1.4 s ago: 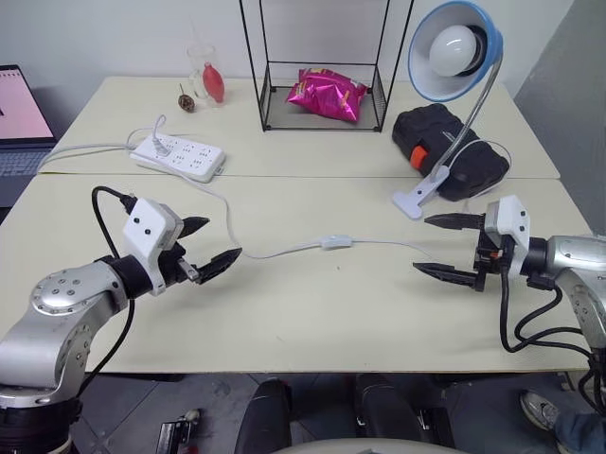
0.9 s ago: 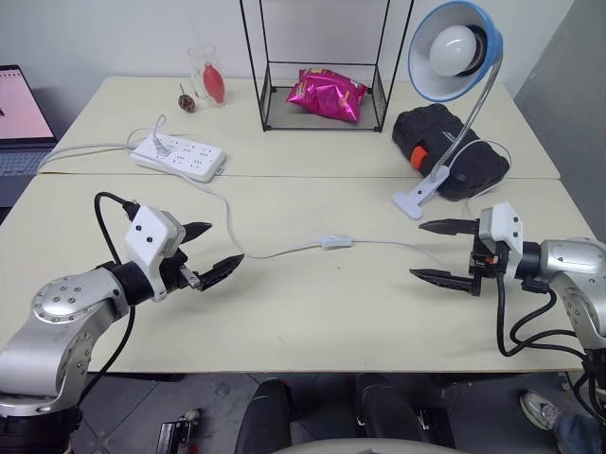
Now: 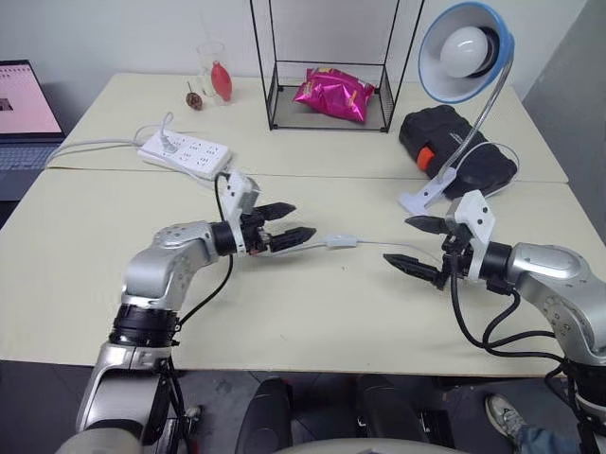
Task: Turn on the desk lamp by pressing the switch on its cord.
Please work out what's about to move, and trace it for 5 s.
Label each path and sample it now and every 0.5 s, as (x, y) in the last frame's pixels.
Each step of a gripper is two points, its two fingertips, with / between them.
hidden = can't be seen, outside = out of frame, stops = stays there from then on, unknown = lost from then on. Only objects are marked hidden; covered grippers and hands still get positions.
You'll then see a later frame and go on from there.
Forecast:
white inline cord switch: (341, 241) (340, 241) (341, 240) (342, 241) (347, 226) (343, 213) (345, 215) stops
left gripper: (296, 207)/(316, 229) (323, 228)/(338, 250) (332, 233)/(345, 252) (334, 236)/(344, 250) (339, 222)/(346, 235) (337, 211)/(344, 223) (338, 213)/(345, 226) stops
right gripper: (404, 220)/(383, 255) (411, 233)/(388, 268) (412, 241)/(388, 277) (411, 243)/(388, 278) (389, 255)/(365, 288) (340, 241)/(337, 234) (342, 221)/(337, 207) (339, 220)/(333, 208) (341, 219)/(334, 204) (342, 219)/(337, 208) (343, 232)/(337, 223)

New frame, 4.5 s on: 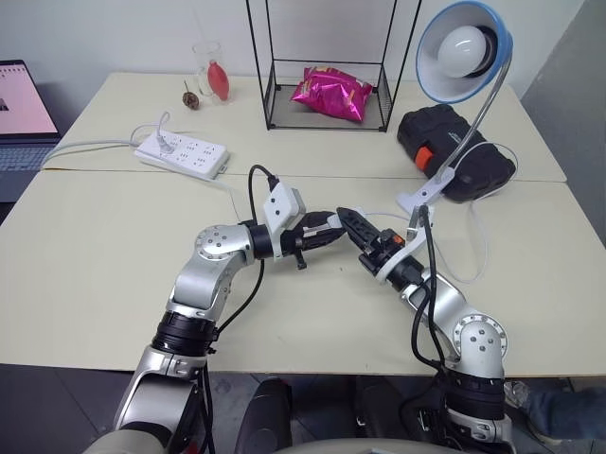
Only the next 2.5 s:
white inline cord switch: (346, 218) (345, 218) (344, 218) (339, 229) (333, 242) (332, 240)
left gripper: (340, 215)/(347, 228) (339, 215)/(346, 228) (338, 215)/(345, 228) (333, 226)/(340, 239) (327, 239)/(334, 251) (318, 230)/(330, 256)
right gripper: (342, 219)/(337, 208) (343, 232)/(337, 223) (343, 245)/(338, 238) (368, 249)/(351, 270) (390, 235)/(370, 277) (390, 232)/(372, 275)

